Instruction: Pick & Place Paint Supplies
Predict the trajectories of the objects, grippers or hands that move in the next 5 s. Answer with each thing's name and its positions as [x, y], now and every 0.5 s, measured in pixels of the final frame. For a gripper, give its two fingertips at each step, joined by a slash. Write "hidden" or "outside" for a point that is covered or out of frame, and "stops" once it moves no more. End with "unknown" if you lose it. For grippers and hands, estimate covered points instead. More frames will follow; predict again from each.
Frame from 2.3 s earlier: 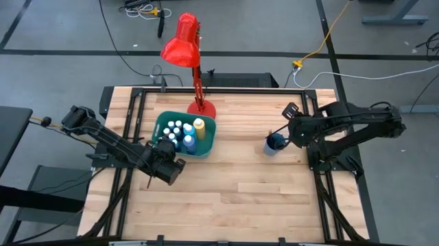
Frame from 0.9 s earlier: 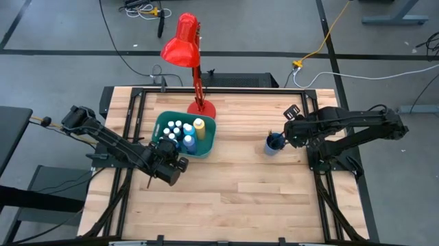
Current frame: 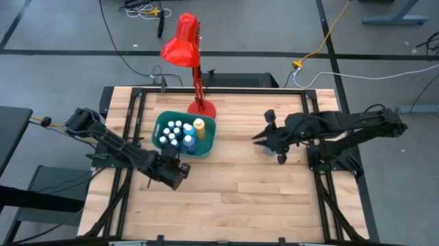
thin brown paintbrush: [152, 176] hidden hidden hidden hidden hidden [206, 171] [219, 162] [222, 158] stops
robot's left gripper: [179, 161]/[180, 161] [162, 172]/[165, 173] [151, 165]/[158, 168] [151, 166]/[157, 167] [161, 167]/[162, 168] [187, 172]/[188, 173] [210, 166]/[210, 166] [225, 153]/[225, 154] stops
robot's right gripper: [254, 141]/[253, 137] [246, 153]/[245, 149] [239, 158]/[239, 154] [239, 158]/[239, 154] [240, 158]/[239, 154] [240, 158]/[239, 154] [239, 158]/[238, 154] [225, 167]/[223, 159] [222, 158]/[221, 151] [222, 156]/[222, 155] [226, 154]/[226, 153]

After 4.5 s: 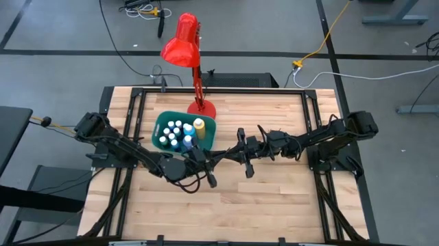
thin brown paintbrush: [222, 158] [225, 156] [246, 146] hidden hidden hidden hidden [281, 144] stops
robot's left gripper: [226, 150]/[227, 152] [224, 150]/[226, 154] [223, 150]/[227, 156] [223, 150]/[226, 156] [223, 148]/[227, 154] [223, 148]/[227, 153] [213, 142]/[216, 146] [191, 137]/[192, 138] [176, 142]/[176, 142] [160, 141]/[160, 141] [163, 148]/[163, 149]
robot's right gripper: [222, 156]/[222, 155] [226, 154]/[226, 153] [244, 146]/[244, 145] [268, 134]/[268, 133] [274, 135]/[275, 133] [273, 138]/[275, 133] [269, 140]/[271, 135] [276, 131]/[276, 126] [283, 127]/[283, 123] [288, 126]/[289, 122] [289, 131]/[289, 127]

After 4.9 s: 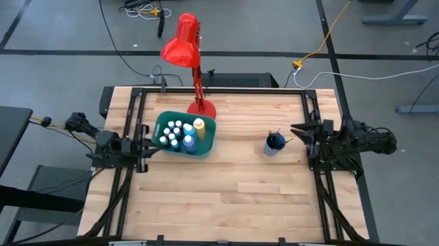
robot's right gripper: [290, 129]/[291, 125] [282, 146]/[281, 142] [279, 151]/[278, 147] [279, 151]/[278, 147] [278, 148]/[278, 144] [280, 154]/[278, 150] stops

